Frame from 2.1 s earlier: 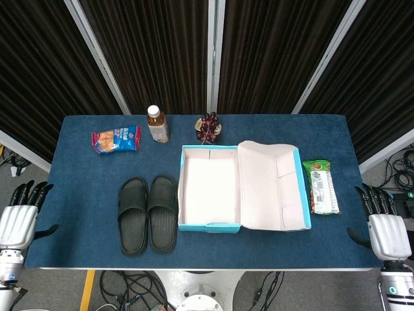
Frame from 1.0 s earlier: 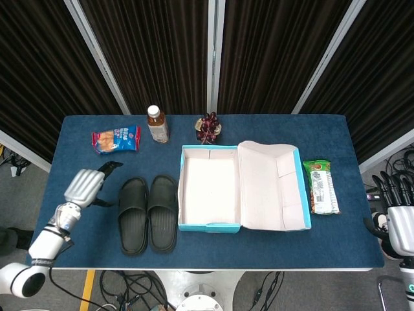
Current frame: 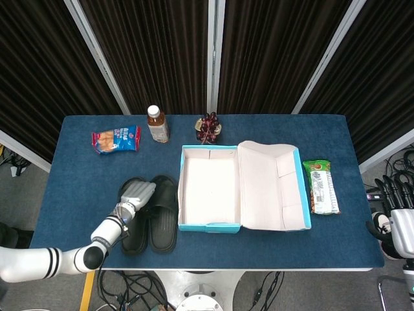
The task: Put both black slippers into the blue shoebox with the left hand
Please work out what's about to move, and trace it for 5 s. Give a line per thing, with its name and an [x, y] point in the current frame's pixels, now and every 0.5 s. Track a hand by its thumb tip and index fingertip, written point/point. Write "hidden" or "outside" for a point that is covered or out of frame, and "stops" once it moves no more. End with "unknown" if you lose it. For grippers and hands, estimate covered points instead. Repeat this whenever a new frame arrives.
black slipper: [163, 213] [163, 215] [159, 206] [163, 178] [205, 173] [221, 177] [223, 180] [225, 187] stops
left robot hand: [153, 205]/[163, 184] [155, 206]/[166, 184] [150, 196]/[158, 172] [149, 175]/[155, 143] [193, 170]/[198, 136] [209, 174]/[214, 141] [212, 179]/[217, 147] [214, 185]/[219, 154] [214, 187]/[222, 151] [214, 189]/[228, 150] [213, 203]/[238, 175]

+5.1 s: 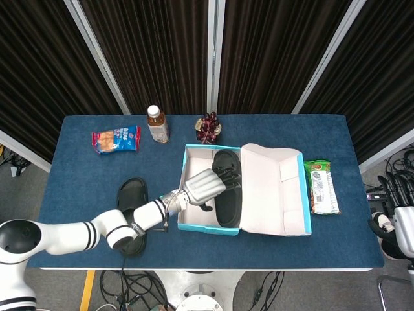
black slipper: [132, 216] [132, 216] [132, 216] [132, 216] [132, 216] [134, 218] [135, 219] [134, 217] [135, 205] [154, 176] [194, 175]
left robot hand: [212, 209]/[241, 185] [207, 205]/[233, 184] [193, 200]/[213, 172] [128, 193]/[140, 154] [120, 210]/[129, 174] [123, 213]/[131, 181] [124, 214]/[134, 183] [124, 211]/[134, 183] [125, 200]/[129, 174] [143, 175]/[142, 144] [183, 174]/[190, 142]
right robot hand: [369, 220]/[378, 176] [371, 221]/[381, 176] [371, 220]/[381, 175] [364, 217]/[373, 173] [361, 217]/[368, 174] [361, 218]/[368, 175] [362, 219]/[370, 175] [364, 220]/[371, 176] [365, 219]/[373, 175] stops

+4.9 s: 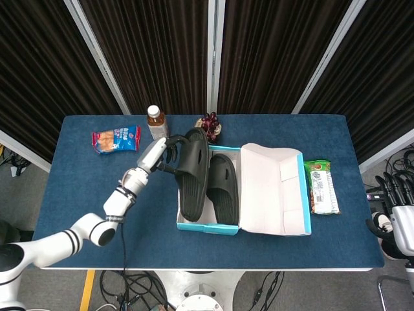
black slipper: [193, 174] [201, 181] [200, 185] [200, 187] [200, 185] [199, 185] [199, 185] [197, 187] [195, 191] stops
left robot hand: [182, 172]/[188, 141] [188, 179]/[196, 149] [189, 183]/[195, 155] [188, 187]/[193, 159] [187, 187]/[195, 154] [185, 189]/[197, 152] [191, 192]/[214, 171] [187, 193]/[204, 176] [182, 197]/[195, 178] [178, 194]/[190, 174] [171, 182]/[184, 163]

